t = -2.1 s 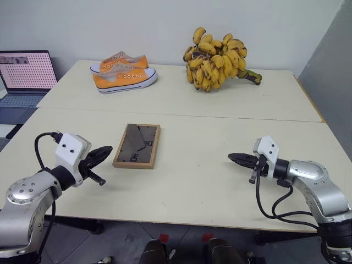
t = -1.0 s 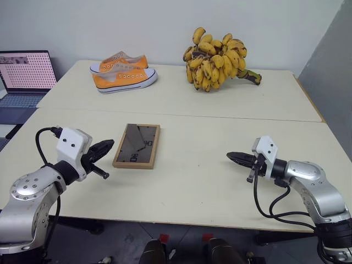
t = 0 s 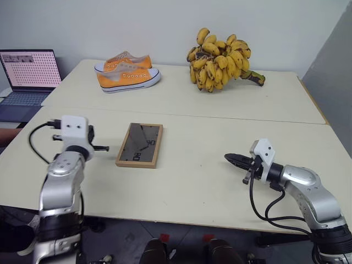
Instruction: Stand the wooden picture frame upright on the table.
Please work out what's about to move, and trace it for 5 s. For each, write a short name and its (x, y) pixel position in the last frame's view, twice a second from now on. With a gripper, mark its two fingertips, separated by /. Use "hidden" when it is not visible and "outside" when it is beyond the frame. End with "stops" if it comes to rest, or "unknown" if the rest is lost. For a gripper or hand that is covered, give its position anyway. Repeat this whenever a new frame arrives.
wooden picture frame: (141, 145) (148, 145) (168, 151) (169, 156) (175, 156) (182, 158) (185, 158) (185, 158) (185, 158) (185, 160) (185, 161)
left gripper: (89, 126)/(92, 127) (124, 130)/(127, 131) (149, 133)/(152, 135) (136, 147)/(138, 149) (154, 152)/(155, 154) (162, 154)/(163, 155) (159, 156)/(160, 158) (159, 159)/(160, 160) (163, 158)/(164, 160) (166, 160)/(168, 161) (170, 165)/(176, 164)
right gripper: (224, 157)/(225, 155) (227, 157)/(228, 155) (228, 152)/(229, 150) (227, 150)/(229, 148) (224, 147)/(226, 146) (222, 145)/(224, 143) (219, 155)/(221, 153) (214, 165)/(215, 163) (214, 163)/(215, 161) (211, 159)/(212, 157) (202, 154)/(204, 153)

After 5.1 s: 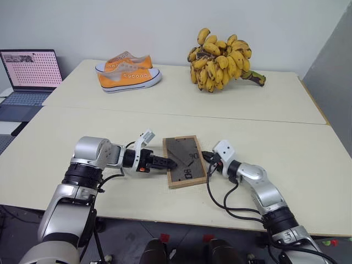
wooden picture frame: (185, 162) (185, 162) (187, 162) (189, 161) (188, 162) (184, 162) (181, 159) (181, 155) (153, 109) (174, 95) (195, 92)
left gripper: (171, 166)/(177, 165) (170, 166)/(175, 166) (167, 166)/(170, 166) (170, 169)/(172, 169) (176, 173)/(180, 172) (175, 174)/(181, 171) (175, 171)/(180, 168) (174, 167)/(178, 164) (148, 126)/(152, 126) (163, 114)/(168, 117) (179, 112)/(184, 116)
right gripper: (201, 153)/(202, 152) (202, 154)/(204, 152) (208, 154)/(209, 152) (212, 155)/(214, 153) (210, 159)/(212, 157) (202, 164)/(204, 162) (199, 165)/(200, 163) (198, 165)/(199, 164) (221, 148)/(223, 146) (207, 116)/(212, 111) (193, 96)/(202, 88)

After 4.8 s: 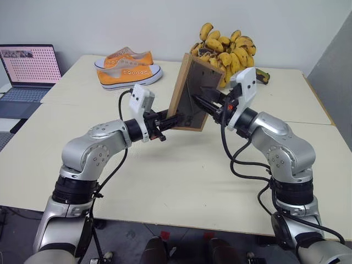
wooden picture frame: (195, 92) (195, 90) (193, 87) (191, 85) (190, 83) (188, 111) (187, 121) (185, 123) (188, 126) (190, 124) (190, 121)
left gripper: (179, 112)/(184, 117) (179, 111)/(184, 114) (178, 107)/(183, 112) (176, 104)/(181, 108) (176, 102)/(180, 106) (176, 127)/(180, 127) (175, 137)/(180, 136) (173, 138)/(178, 137) (175, 141)/(180, 139) (177, 139)/(182, 138) (176, 138)/(182, 134)
right gripper: (192, 96)/(200, 88) (196, 97)/(205, 89) (193, 94)/(203, 87) (198, 99)/(210, 91) (207, 103)/(222, 91) (225, 127)/(235, 111) (214, 127)/(221, 113) (207, 128)/(212, 114) (206, 126)/(209, 111) (206, 127)/(207, 113) (205, 121)/(205, 112)

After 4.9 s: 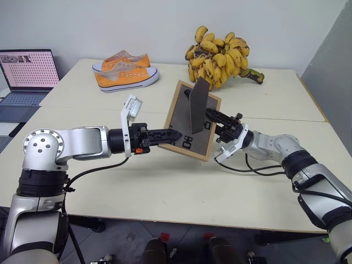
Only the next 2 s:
wooden picture frame: (191, 120) (189, 124) (185, 131) (181, 137) (178, 142)
left gripper: (177, 137)/(182, 134) (174, 140)/(182, 133) (149, 143)/(163, 139) (123, 151)/(141, 153) (108, 154)/(128, 160)
right gripper: (205, 121)/(206, 111) (203, 121)/(203, 114) (196, 132)/(197, 126) (187, 148)/(190, 142) (181, 158)/(185, 152)

